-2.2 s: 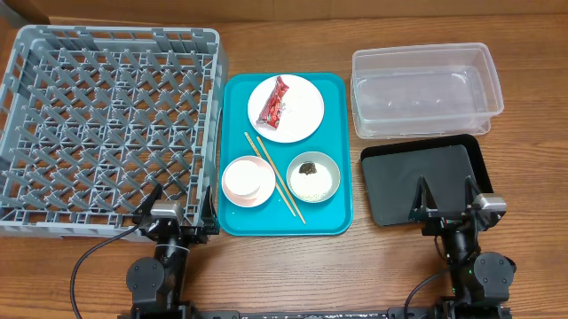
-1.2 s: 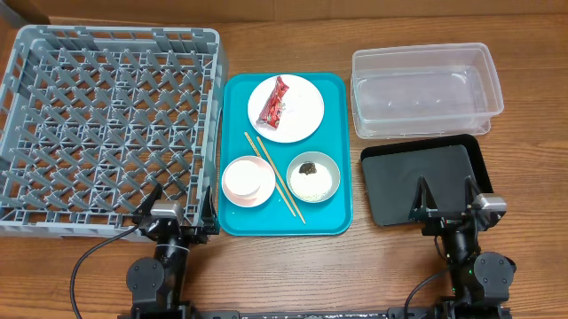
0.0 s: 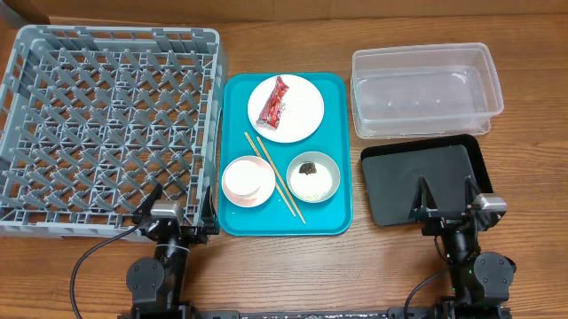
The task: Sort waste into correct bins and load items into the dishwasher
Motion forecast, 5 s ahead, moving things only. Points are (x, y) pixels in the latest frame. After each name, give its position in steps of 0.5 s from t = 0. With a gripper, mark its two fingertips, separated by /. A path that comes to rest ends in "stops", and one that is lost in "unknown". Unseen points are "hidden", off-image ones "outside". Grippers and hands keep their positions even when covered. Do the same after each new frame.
crumpled white napkin: (289, 106) (289, 106) (289, 106) (289, 106) (289, 106) (289, 106) (289, 106) (289, 106) (286, 105) (282, 103) (305, 82)
robot's right gripper: (421, 178)/(466, 178) (421, 178)/(465, 178) (421, 180)/(465, 182) (412, 162)/(455, 168) (398, 124)/(437, 134) (337, 115)/(379, 105) (298, 89)/(335, 71) (290, 109)/(320, 92) (280, 119)/(303, 104) (293, 114)/(295, 113) (308, 106)/(308, 106)

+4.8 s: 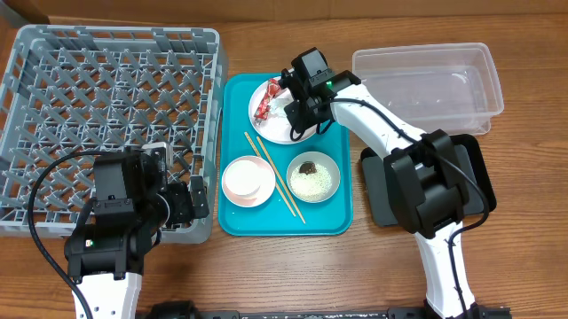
crumpled white napkin: (282, 105) (338, 48) (420, 106) (414, 116) (414, 116) (414, 116) hidden (414, 116) stops
red snack wrapper: (268, 100) (272, 103) (272, 103) (272, 103) (272, 103) hidden (353, 47) (375, 72) (382, 81) stops
robot's right gripper: (298, 118)/(298, 118) (362, 68)/(362, 68) (350, 62)/(381, 64) (267, 87)/(298, 84) (262, 111)/(280, 112) (290, 111)/(290, 111) (383, 60)/(384, 61) (383, 70)/(418, 83) (378, 118)/(418, 126) (297, 171)/(322, 161) (281, 189)/(298, 181)

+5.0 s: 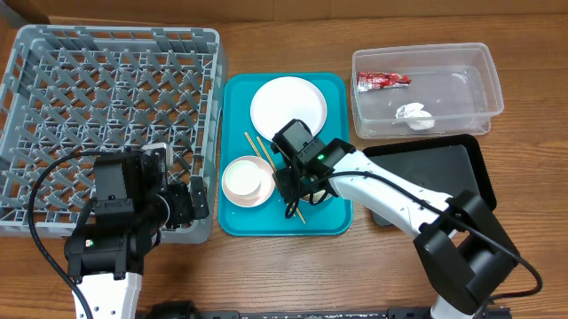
light grey bowl: (313, 176) (313, 176) (312, 178) (336, 168) (372, 154) (393, 157) (406, 157) (409, 153) (415, 149) (409, 149) (401, 147)
white rice: (311, 183) (311, 183) (310, 184) (334, 173) (373, 162) (399, 168) (417, 179) (419, 187) stops
robot's right gripper: (281, 189)/(298, 181) (282, 190)/(294, 185) (285, 193)/(287, 193) (302, 172)/(302, 172) (360, 145)/(360, 145) (393, 149)/(393, 149) (418, 139)/(418, 139) (421, 133)/(421, 133) (432, 131)/(432, 131) (409, 145)/(409, 145) (411, 135)/(411, 135)

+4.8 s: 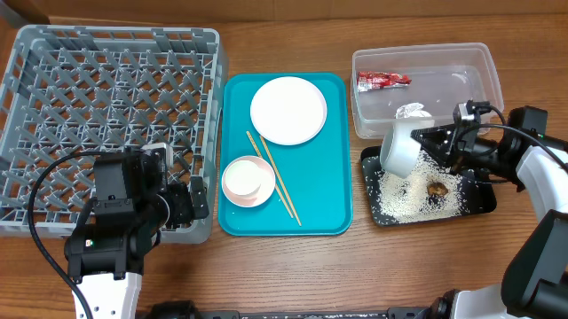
light grey bowl: (401, 148) (401, 145) (402, 141) (396, 154) (372, 141) (331, 148) (319, 156) stops
white cup: (244, 178) (244, 178) (244, 178) (244, 178) (244, 178) (244, 178) (244, 178) (244, 178) (244, 178) (260, 153) (280, 122)
robot's right gripper: (410, 135)/(410, 135) (413, 131)/(413, 132) (412, 128)/(412, 128) (403, 138)/(403, 138) (362, 135)/(362, 135) (300, 150)/(301, 150) (296, 171)/(304, 167) (274, 149)/(290, 141) (255, 183)/(269, 176) (265, 183)/(265, 183) (300, 118)/(300, 118)

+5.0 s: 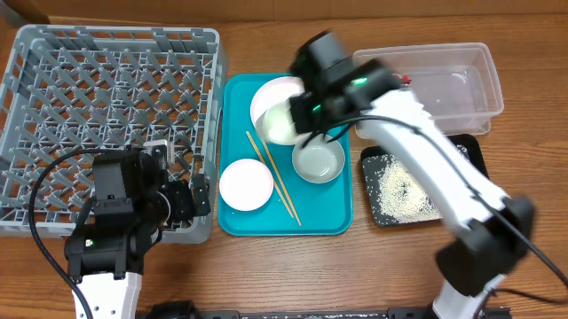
white cup: (280, 122) (291, 106) (272, 110) (263, 118) (255, 125) (254, 124) (254, 123) (255, 121) (213, 127) (163, 145) (122, 169)
robot's left gripper: (163, 189)/(209, 183) (215, 144)/(247, 150) (238, 121)/(258, 144) (247, 111)/(260, 148) (261, 115)/(272, 153) (256, 111)/(267, 149) (255, 116)/(263, 146) (254, 117)/(261, 141) (215, 123)/(230, 131) (123, 173)/(147, 160) (113, 191)/(137, 176)
robot's right gripper: (300, 118)/(300, 118) (317, 108)/(317, 108) (295, 117)/(295, 117) (279, 131)/(279, 131) (277, 133)/(277, 134) (277, 134)/(277, 134) (277, 134)/(277, 134) (275, 133)/(280, 136) (321, 120)/(341, 124) (399, 111)/(424, 118) (407, 112)/(433, 119)

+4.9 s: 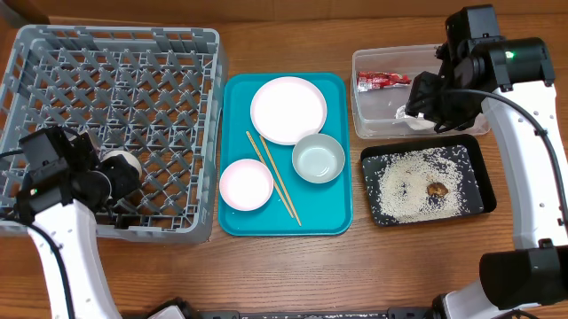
white cup: (121, 167) (125, 177) (128, 183) stops
shallow pink bowl: (246, 184) (246, 184) (246, 184) (246, 184) (246, 184) (242, 183) (237, 136) (188, 116) (176, 120) (173, 121) (166, 123)
robot's left gripper: (111, 189)/(136, 174) (109, 192)/(147, 168) (151, 151)/(190, 138) (230, 153)/(269, 164) (259, 185)/(286, 198) (266, 197)/(266, 197) (258, 141)/(258, 141) (194, 113)/(194, 113) (178, 113)/(178, 113) (169, 114)/(169, 114) (166, 114)/(166, 114)
robot's right gripper: (407, 111)/(433, 118) (408, 114)/(433, 121) (408, 118)/(435, 126) (435, 109)/(477, 131) (436, 110)/(477, 132) stops

